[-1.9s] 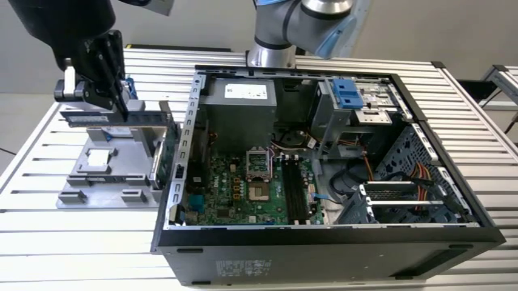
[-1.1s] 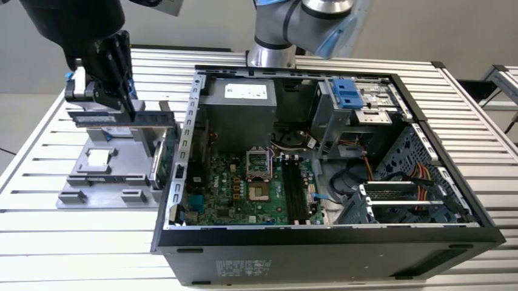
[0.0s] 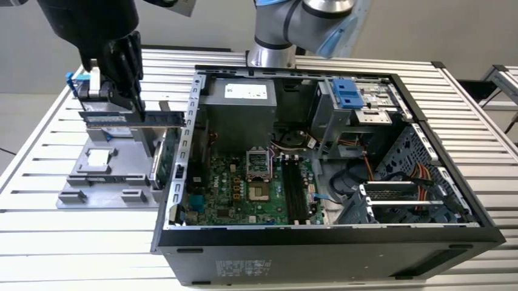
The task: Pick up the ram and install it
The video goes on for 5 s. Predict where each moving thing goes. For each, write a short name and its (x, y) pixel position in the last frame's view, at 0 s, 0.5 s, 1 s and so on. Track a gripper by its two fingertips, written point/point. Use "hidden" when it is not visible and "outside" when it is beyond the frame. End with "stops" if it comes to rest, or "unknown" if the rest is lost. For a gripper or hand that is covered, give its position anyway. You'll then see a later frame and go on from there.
RAM stick: (133, 119) (138, 119) (141, 118) (145, 118) (149, 117) (153, 116) (156, 115) (161, 114) (165, 113) (170, 113) (175, 112)
gripper: (138, 118)/(138, 118) (142, 118)/(142, 118) (146, 117)/(146, 117) (150, 117)/(150, 117) (154, 116)/(154, 116) (158, 115)/(158, 115) (163, 114)/(163, 114) (167, 113)/(167, 113) (171, 112)/(171, 112) (175, 111)/(175, 111) (179, 111)/(179, 111)

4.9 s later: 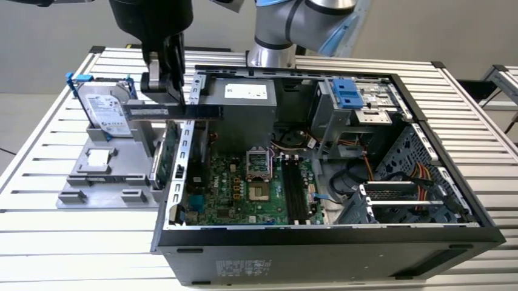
RAM stick: (173, 112) (179, 112) (183, 112) (188, 112) (192, 112) (197, 112) (201, 112) (207, 112) (212, 112) (217, 112) (224, 112)
gripper: (179, 111)/(179, 111) (183, 110)/(183, 110) (187, 110)/(187, 110) (192, 110)/(192, 110) (196, 110)/(196, 110) (201, 110)/(201, 110) (205, 110)/(205, 110) (210, 110)/(210, 110) (216, 110)/(216, 110) (221, 111)/(221, 111) (227, 111)/(227, 111)

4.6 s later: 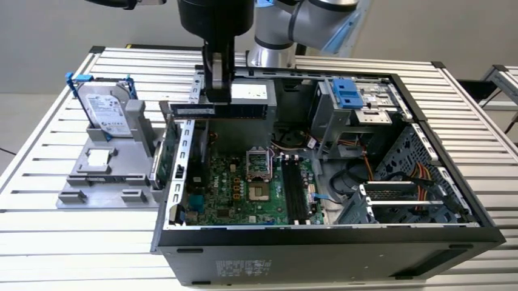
RAM stick: (219, 112) (225, 112) (230, 112) (235, 112) (240, 112) (246, 112) (251, 112) (256, 111) (261, 109) (265, 106) (268, 103)
gripper: (222, 111)/(222, 111) (228, 111)/(228, 111) (233, 111)/(233, 111) (238, 111)/(238, 111) (244, 111)/(244, 111) (249, 111)/(249, 111) (254, 111)/(254, 111) (260, 110)/(260, 110) (264, 108)/(264, 108) (268, 106)/(268, 106) (272, 103)/(272, 103)

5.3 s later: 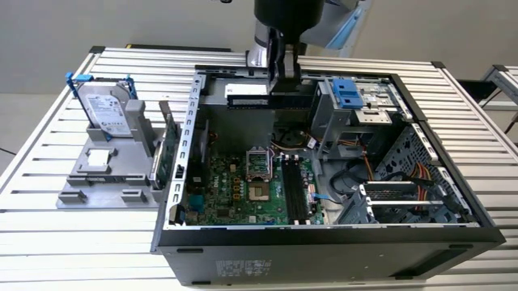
RAM stick: (270, 102) (277, 102) (284, 102) (290, 102) (292, 102) (294, 102) (297, 102) stops
gripper: (274, 102)/(274, 102) (280, 101)/(280, 101) (287, 101)/(287, 101) (292, 101)/(292, 101) (295, 101)/(295, 101) (298, 101)/(298, 101) stops

